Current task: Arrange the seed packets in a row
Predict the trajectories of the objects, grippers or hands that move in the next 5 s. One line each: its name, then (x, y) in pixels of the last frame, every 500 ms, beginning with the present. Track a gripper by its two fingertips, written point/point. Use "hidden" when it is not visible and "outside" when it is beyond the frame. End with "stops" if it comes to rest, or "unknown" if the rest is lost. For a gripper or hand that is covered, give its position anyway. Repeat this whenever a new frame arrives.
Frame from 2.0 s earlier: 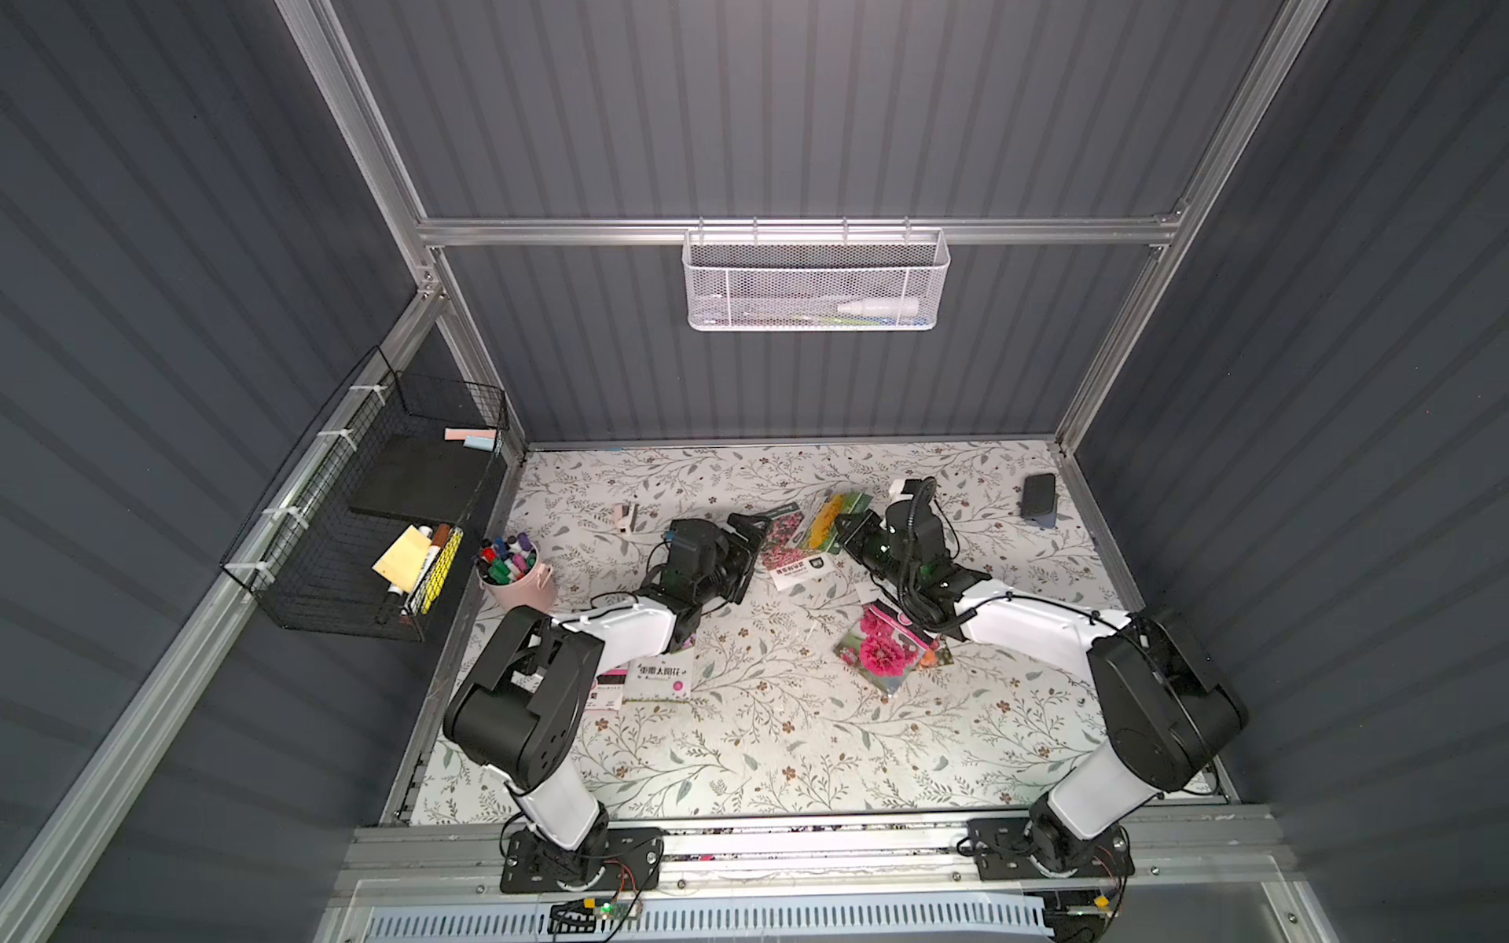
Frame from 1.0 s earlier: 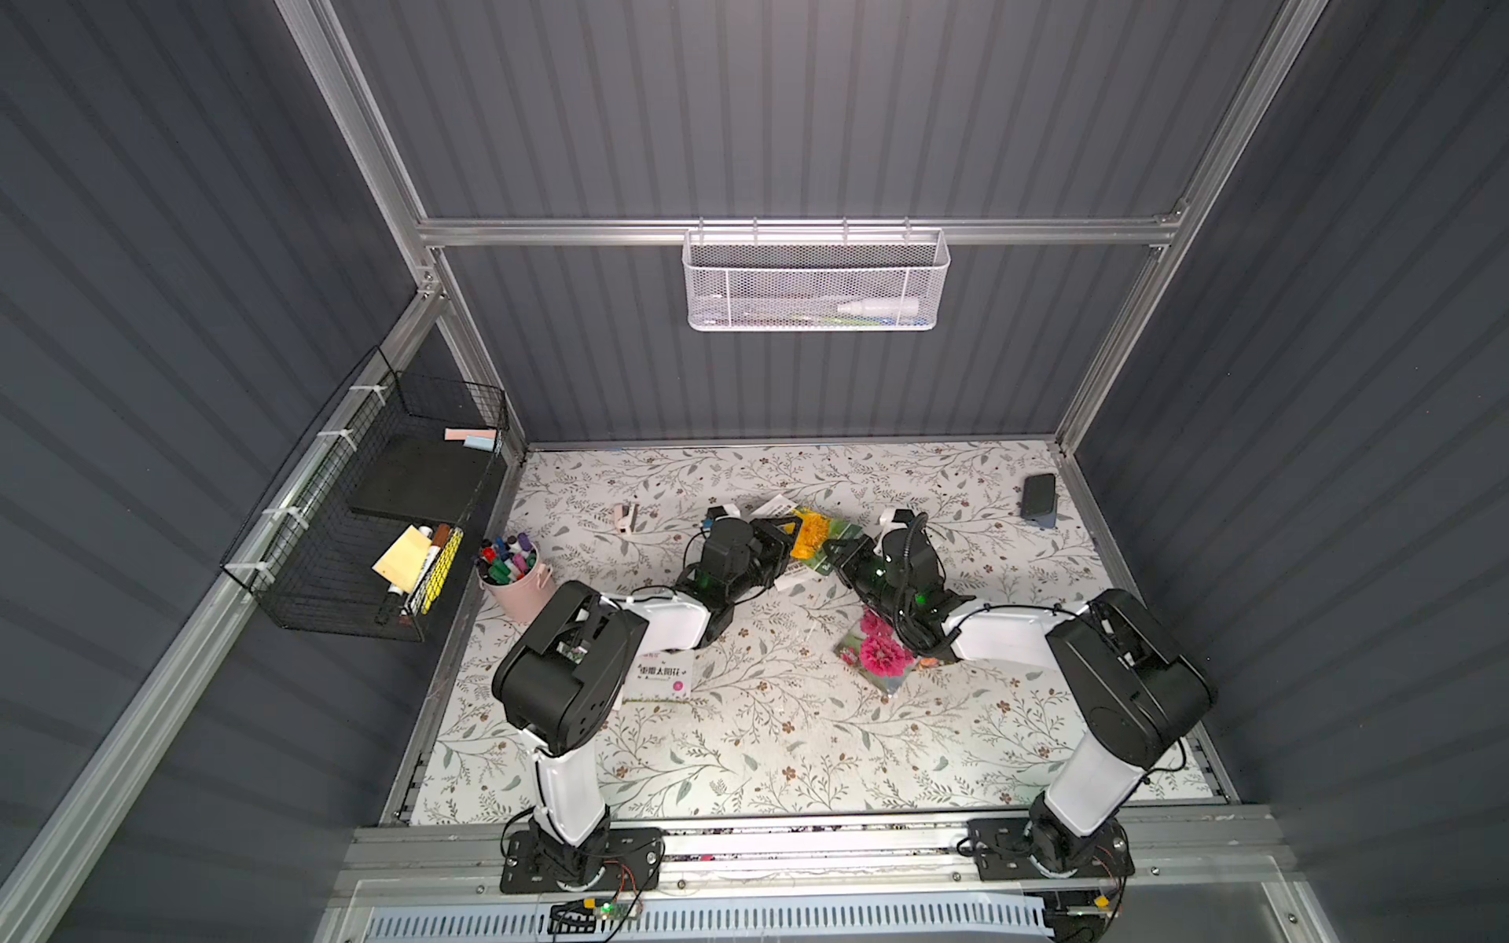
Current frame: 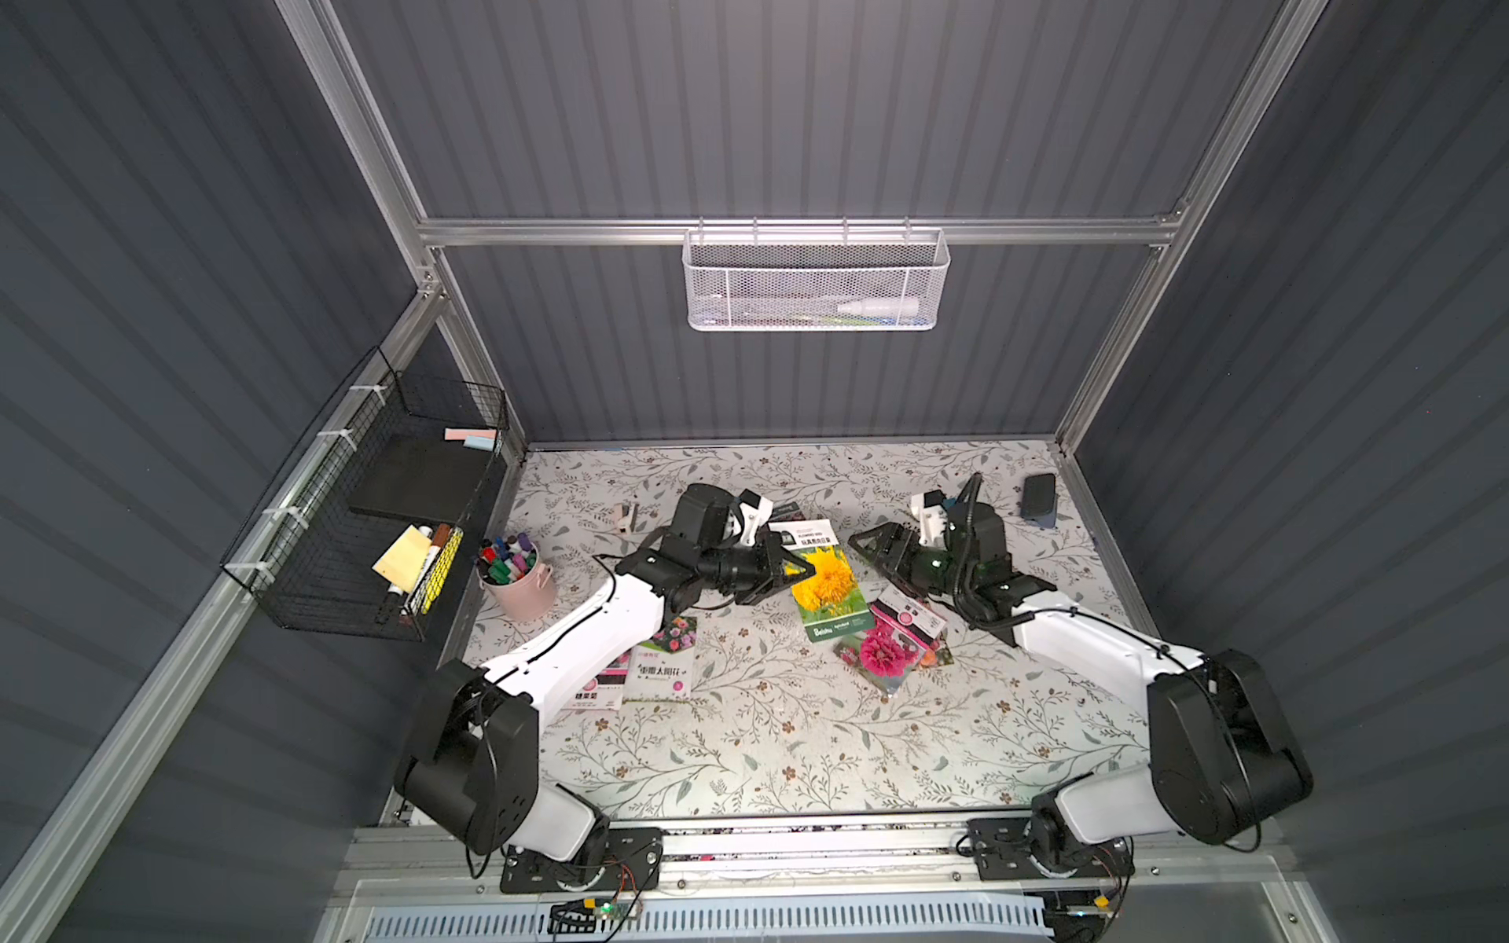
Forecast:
yellow flower seed packet: (823, 582) (828, 618) (815, 611) (810, 609) (789, 633) (750, 651) (731, 651) stops
robot's left gripper: (813, 572)/(813, 572) (818, 605)/(818, 605) (804, 600)/(804, 600) (803, 594)/(803, 593) (736, 624)/(778, 595) (673, 630)/(728, 610) (657, 639)/(715, 622) (657, 640)/(715, 622) (661, 642)/(718, 625) (707, 617)/(755, 597) (740, 579)/(782, 558)
robot's right gripper: (849, 541)/(871, 561) (834, 585)/(843, 601) (839, 585)/(842, 594) (830, 594)/(831, 595) (814, 617)/(814, 618) (767, 635)/(768, 636) (749, 640)/(750, 640) (738, 636)/(759, 648) (743, 626)/(788, 641) (810, 519)/(848, 539) (801, 533)/(830, 551)

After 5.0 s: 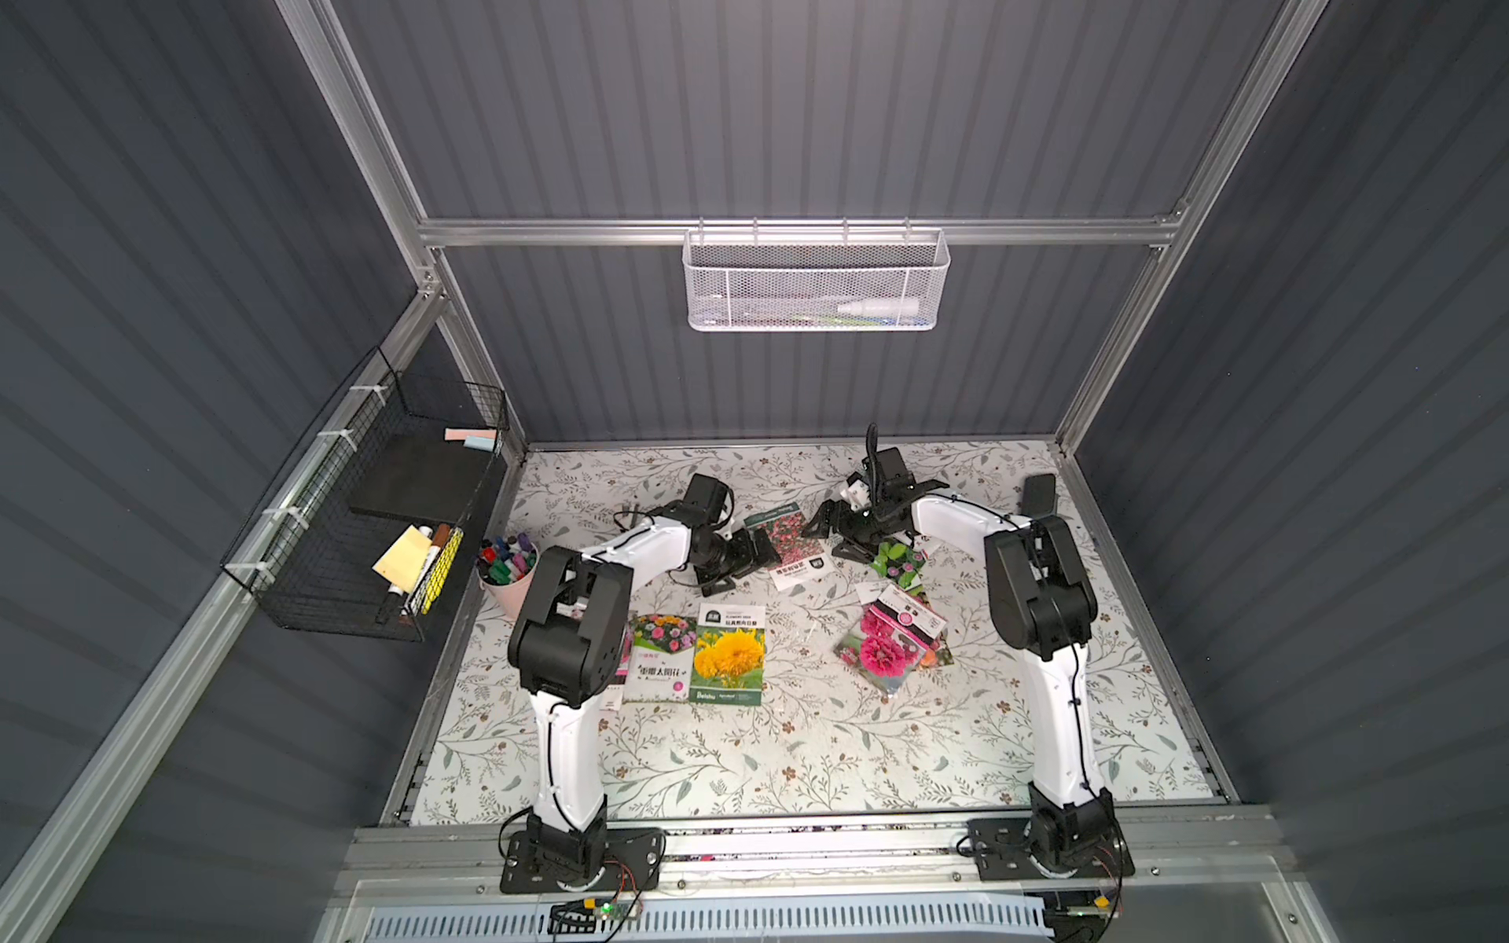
robot's left gripper: (738, 582)/(781, 561) (761, 554)/(795, 527) (773, 548)/(796, 524) (785, 544)/(791, 533) (791, 536)/(791, 536) (798, 534)/(798, 534) (778, 580)/(805, 545) (778, 565)/(805, 529) (780, 565)/(805, 527) (787, 556)/(799, 534) (793, 558)/(793, 558)
robot's right gripper: (801, 534)/(830, 552) (793, 529)/(819, 550) (792, 533)/(815, 555) (792, 531)/(813, 555) (791, 528)/(810, 554) (819, 514)/(843, 543) (842, 516)/(869, 548) (823, 508)/(851, 541) (799, 516)/(822, 551) (799, 520)/(819, 555) (803, 529)/(828, 564)

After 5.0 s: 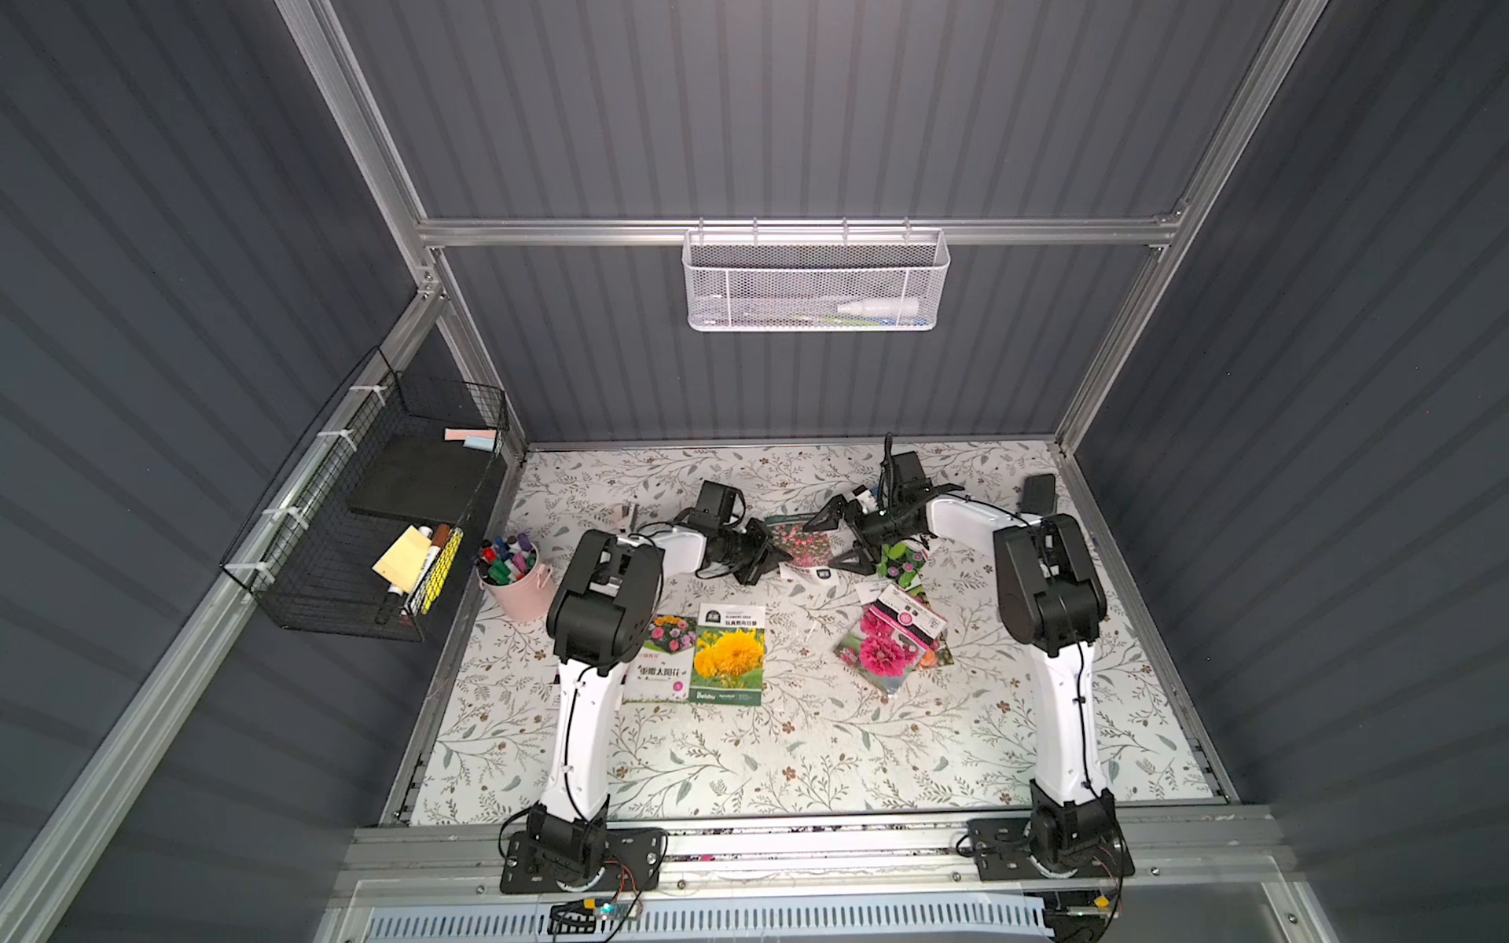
seed packet with small red flowers: (806, 549) (816, 555) (834, 551) (850, 556) (842, 552) (834, 548) (830, 547) (826, 547) (825, 541) (832, 549) (842, 551)
robot's left gripper: (793, 558)/(793, 558) (809, 553)/(809, 553) (817, 543)/(817, 543) (830, 564)/(831, 557) (800, 613)/(823, 563) (770, 665)/(810, 624) (763, 621)/(794, 579) (798, 592)/(825, 554) (808, 576)/(826, 552) (821, 560)/(821, 559) (805, 559)/(805, 559)
robot's right gripper: (803, 529)/(828, 564) (849, 522)/(871, 557) (850, 537)/(861, 576) (847, 537)/(847, 542) (868, 525)/(868, 526) (857, 513)/(858, 514) (860, 514)/(861, 514) (848, 527)/(849, 528) (844, 526)/(844, 526) (848, 537)/(848, 538) (893, 502)/(914, 532)

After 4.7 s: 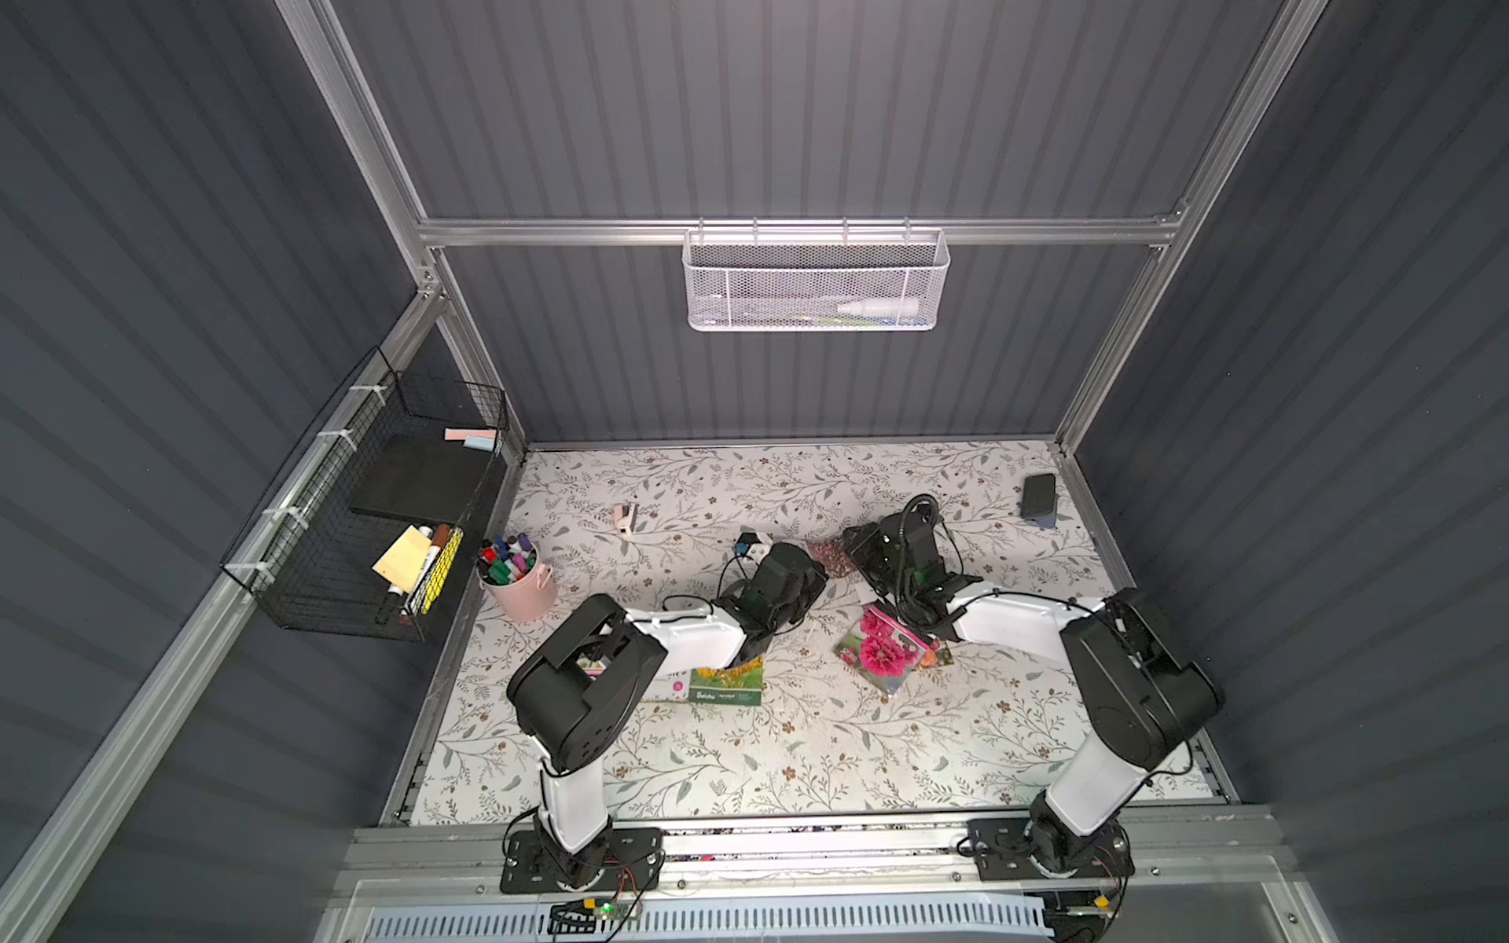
seed packet with small red flowers: (832, 556) (848, 547) (850, 590) (842, 663) (839, 628) (833, 587) (820, 598) (814, 620) (808, 642) (802, 651) (799, 653)
robot's left gripper: (820, 565)/(820, 565) (837, 522)/(837, 522) (846, 558)/(846, 558) (813, 637)/(813, 637) (819, 597)/(819, 597) (804, 567)/(804, 566) (774, 594)/(801, 553) (720, 620)/(765, 588) stops
robot's right gripper: (846, 529)/(860, 547) (868, 502)/(885, 525) (855, 535)/(860, 562) (869, 521)/(861, 553) (845, 551)/(839, 576) (843, 562)/(842, 564) (829, 579)/(829, 580) (834, 608)/(834, 608) (829, 627)/(830, 628) (823, 631)/(825, 632) (814, 619)/(852, 639)

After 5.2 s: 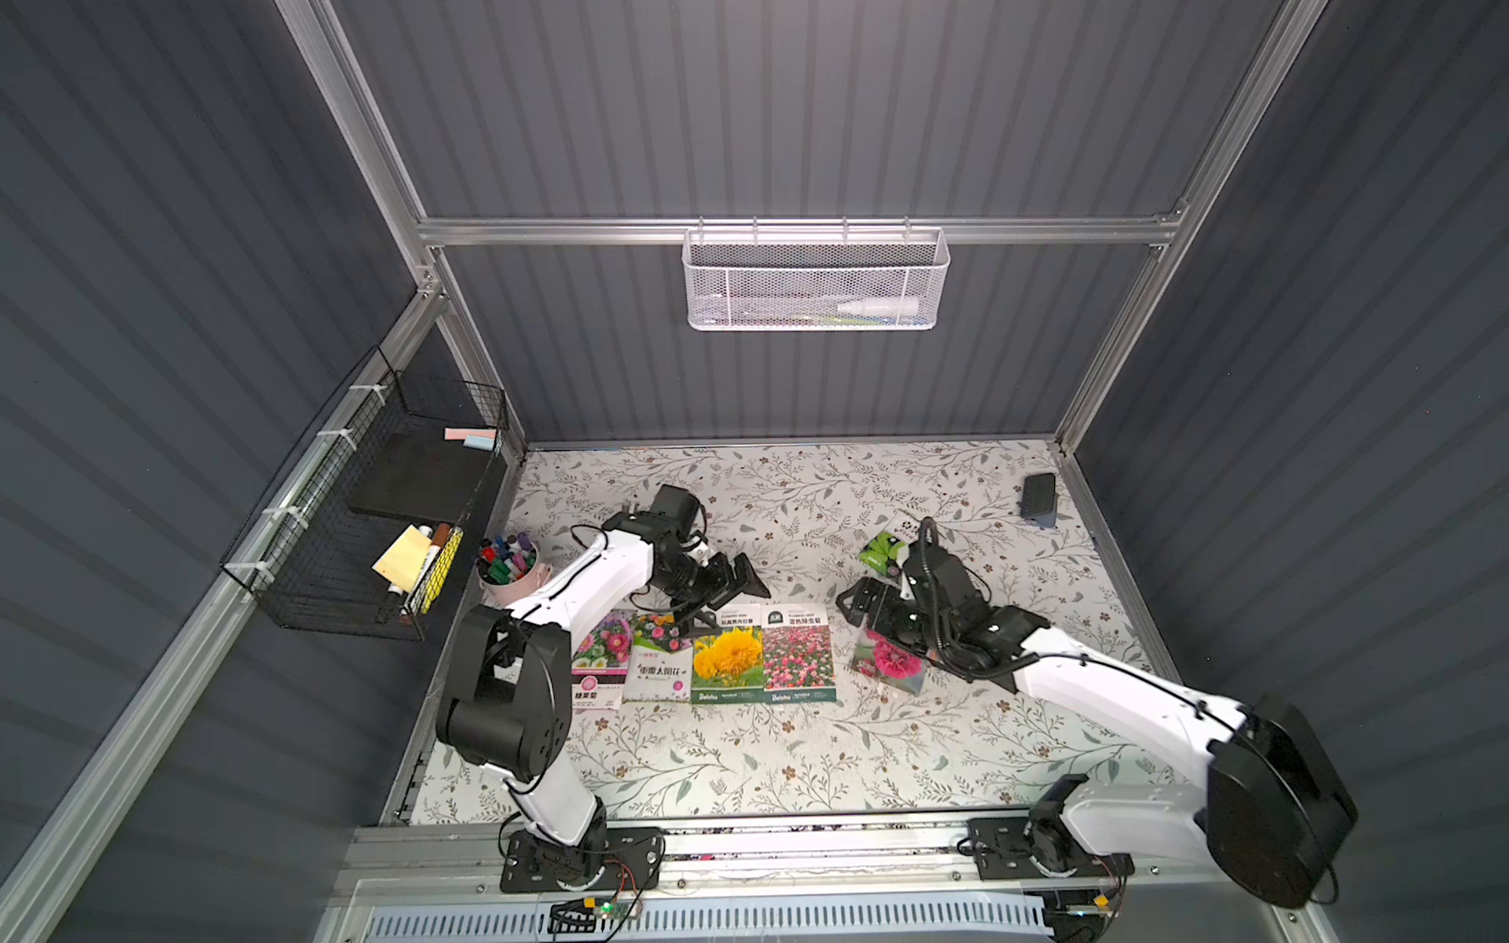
seed packet with large pink flower: (896, 641) (895, 638) (890, 635) (891, 623) (889, 620) (874, 583) (861, 630) (869, 634) (870, 640) (874, 628) (875, 596)
robot's left gripper: (727, 629)/(771, 598) (797, 636)/(845, 619) (836, 650)/(884, 635) (862, 638)/(876, 632) (874, 631)/(874, 631) (860, 588)/(860, 588) (831, 638)/(831, 638) (834, 638)/(834, 638) (805, 646)/(836, 610) (779, 676)/(819, 638) (788, 670)/(833, 637)
robot's right gripper: (841, 599)/(883, 622) (922, 626)/(953, 658) (910, 631)/(931, 658) (904, 623)/(922, 648) (904, 621)/(925, 651) (902, 606)/(928, 639) (883, 574)/(895, 602) (871, 583)/(872, 597) (875, 587)/(875, 587) (889, 571)/(890, 572) (912, 543)/(913, 543)

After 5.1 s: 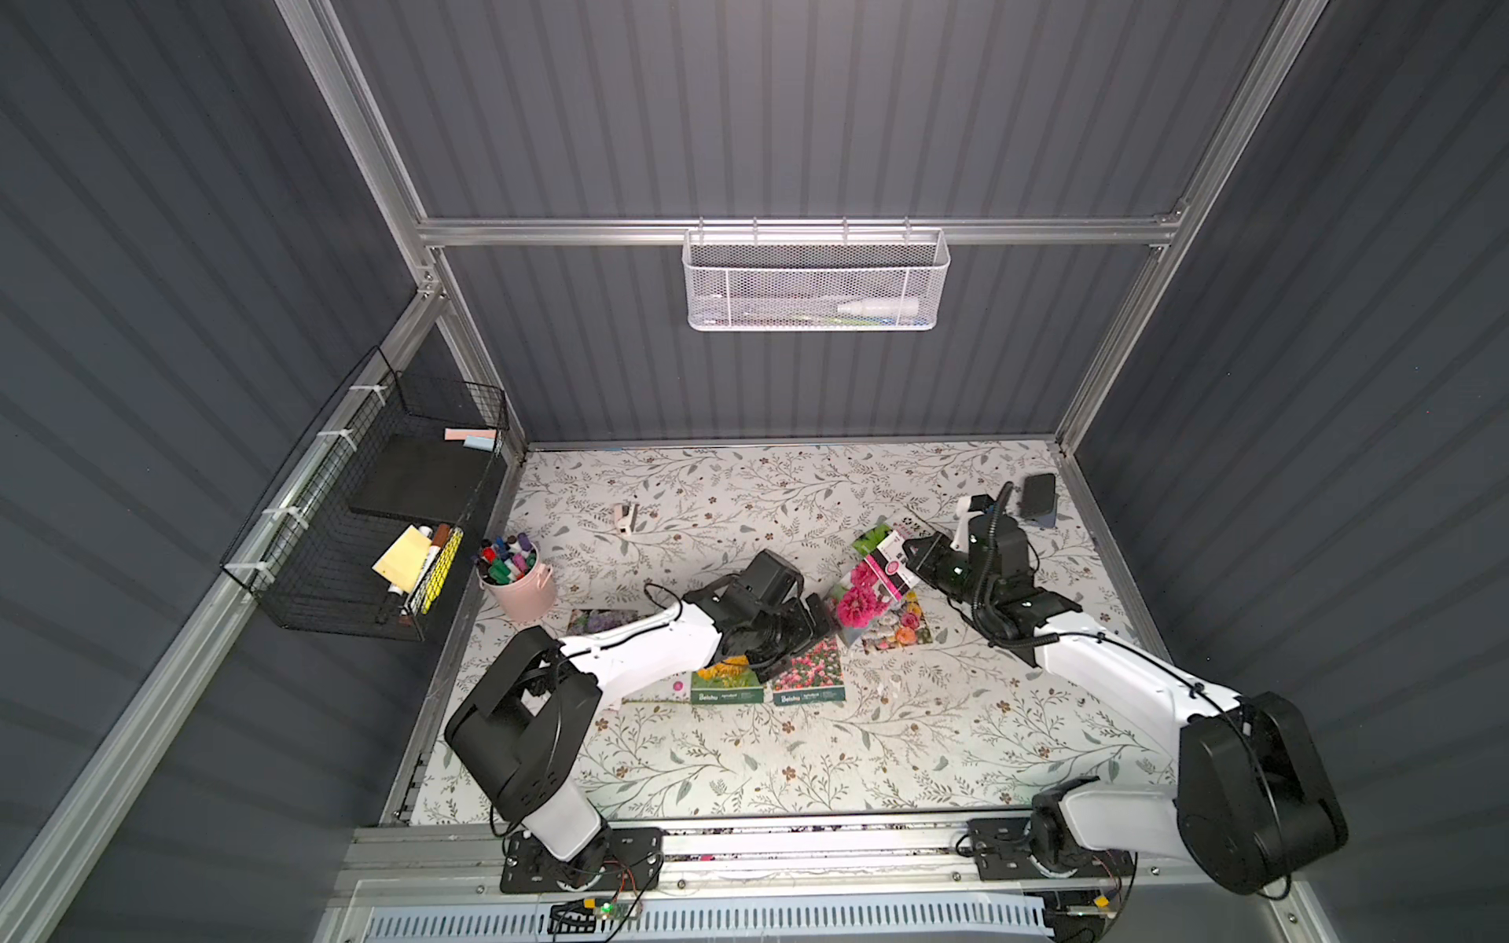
seed packet with large pink flower: (875, 589) (875, 565) (868, 546) (866, 551) (865, 553) (884, 554) (872, 625) (866, 628) (865, 594) (870, 606) (877, 613)
robot's left gripper: (793, 659)/(838, 627) (816, 612)/(853, 578) (837, 584)/(869, 550) (863, 553)/(863, 552) (855, 554)/(855, 554) (907, 554)/(907, 554) (867, 629)/(867, 629) (859, 627)/(859, 627) (855, 586)/(855, 586) (797, 610)/(832, 579) (757, 634)/(797, 609)
robot's right gripper: (905, 544)/(906, 544) (910, 534)/(911, 534) (901, 522)/(902, 522) (904, 528)/(905, 529) (928, 515)/(944, 537) (898, 539)/(909, 563) (917, 547)/(920, 580) (890, 561)/(889, 592) (873, 582)/(872, 588) (879, 596)/(879, 597) (889, 607)/(889, 608)

